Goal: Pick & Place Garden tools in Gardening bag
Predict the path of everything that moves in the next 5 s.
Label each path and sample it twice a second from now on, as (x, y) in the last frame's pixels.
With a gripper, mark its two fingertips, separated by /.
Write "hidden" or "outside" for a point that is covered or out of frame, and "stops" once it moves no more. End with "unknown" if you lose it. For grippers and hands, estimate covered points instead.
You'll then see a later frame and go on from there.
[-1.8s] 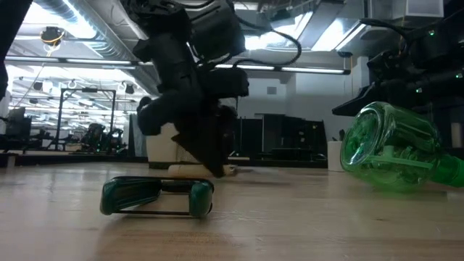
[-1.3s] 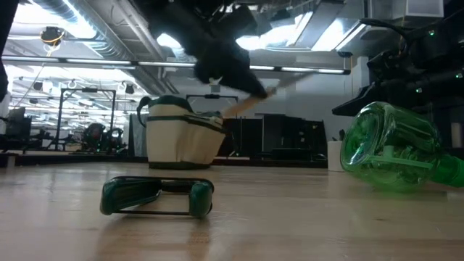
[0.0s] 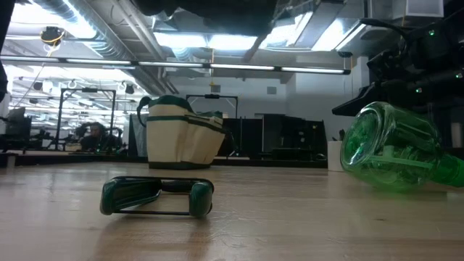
wooden-handled trowel: (267, 30) (251, 60) (238, 78) (227, 87) (217, 94) (203, 88) (191, 90) (184, 102) hidden hidden hidden
robot's left gripper: (267, 29)/(270, 30) (248, 59)/(251, 60) (233, 84)/(236, 85) (221, 91)/(224, 93) (210, 102)/(213, 104) (195, 87)/(199, 89) (187, 93)/(190, 95) (189, 97)/(193, 99) (188, 99)/(193, 101) (192, 97)/(199, 99) (216, 97)/(221, 96)

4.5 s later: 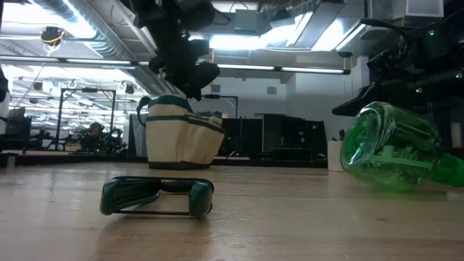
dark green pruning shears: (157, 196) (157, 196) (157, 196) (157, 196) (157, 196) (157, 196) (157, 196) (163, 194) (190, 185) (216, 176) (247, 161)
robot's left gripper: (192, 97)/(199, 99) (216, 97)/(221, 96) (214, 79)/(213, 71) (163, 105)/(143, 102) (157, 132)/(135, 135) (160, 132)/(135, 137) (166, 150)/(134, 158) (175, 148)/(116, 164) (161, 212)/(109, 228) (164, 209)/(158, 211) (258, 167)/(255, 168)

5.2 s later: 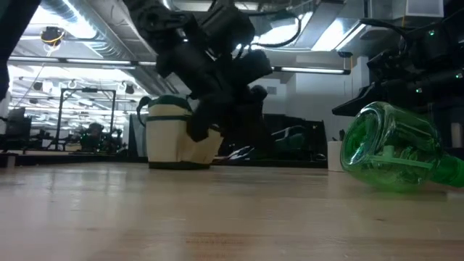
dark green pruning shears: (265, 145) (265, 136) (262, 91) (254, 82) (246, 72) (236, 64) (215, 60) (201, 57) (215, 65) (210, 72) (204, 80)
robot's left gripper: (274, 150)/(274, 151) (282, 135)/(283, 136) (278, 89)/(279, 89) (266, 59)/(268, 59) (260, 57)/(262, 57) (254, 57)/(255, 57) (233, 48)/(234, 48) (212, 52)/(213, 52) (233, 58)/(234, 58) (235, 61)/(235, 62) (220, 74)/(221, 75)

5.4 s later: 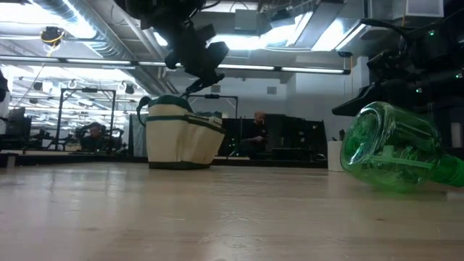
dark green pruning shears: (200, 86) (200, 101) (200, 113) (200, 118) (200, 122) stops
robot's left gripper: (215, 81)/(216, 81) (210, 101)/(212, 101) (208, 109)/(210, 109) (208, 108)/(213, 110) (214, 90)/(220, 91) (249, 60)/(253, 57) (268, 19)/(269, 14) (271, 18)/(272, 12) (276, 30)/(278, 26) (279, 38)/(282, 33) (279, 38)/(281, 34)
robot's right gripper: (334, 115)/(332, 115) (334, 115)/(332, 115) (334, 115)/(332, 115) (334, 115)/(332, 115) (334, 115)/(332, 115) (334, 115)/(332, 115) (334, 115)/(332, 115) (334, 115)/(332, 115) (334, 116)/(332, 114) (329, 99)/(327, 100) (409, 26)/(387, 43)

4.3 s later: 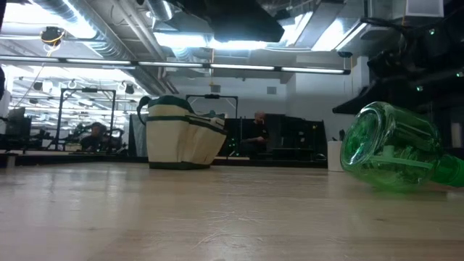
green translucent spray bottle: (408, 149) (408, 149) (408, 149) (408, 149) (408, 149) (408, 149) (408, 149) (396, 149) (384, 149) stops
robot's left gripper: (279, 37)/(282, 32) (279, 38)/(281, 34) (279, 38)/(281, 34) (278, 38)/(281, 34) (278, 39)/(281, 35) (275, 43)/(278, 39) (267, 44)/(268, 41) (232, 12)/(232, 7) (228, 4)/outside (226, 8)/(226, 2) (226, 8)/(226, 3)
robot's right gripper: (335, 115)/(333, 115) (350, 79)/(344, 84) outside/(437, 34) (433, 35)/(403, 51) outside outside (463, 136)/(434, 140) (408, 119)/(385, 125) (332, 71)/(317, 84) (441, 104)/(413, 113) (421, 116)/(400, 124)

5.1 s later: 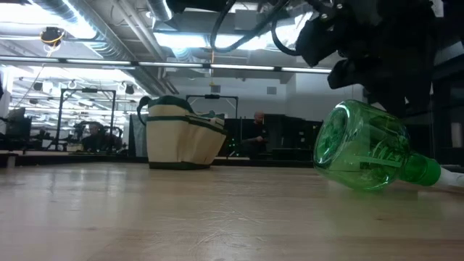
green translucent spray bottle: (384, 149) (384, 149) (325, 154) (272, 151) (241, 150) stops
robot's left gripper: (226, 8)/(226, 3) (225, 9)/(225, 4) (224, 11)/(224, 6) outside outside outside outside outside outside (214, 16)/(212, 11) (214, 16)/(212, 11)
robot's right gripper: (420, 116)/(401, 124) (433, 142)/(411, 146) (328, 130)/(325, 140) (263, 100)/(260, 115) (343, 46)/(326, 70) (362, 20)/(347, 36) (400, 56)/(383, 64) (392, 89)/(376, 93) (336, 82)/(325, 79) (350, 98)/(336, 97) (360, 102)/(348, 101)

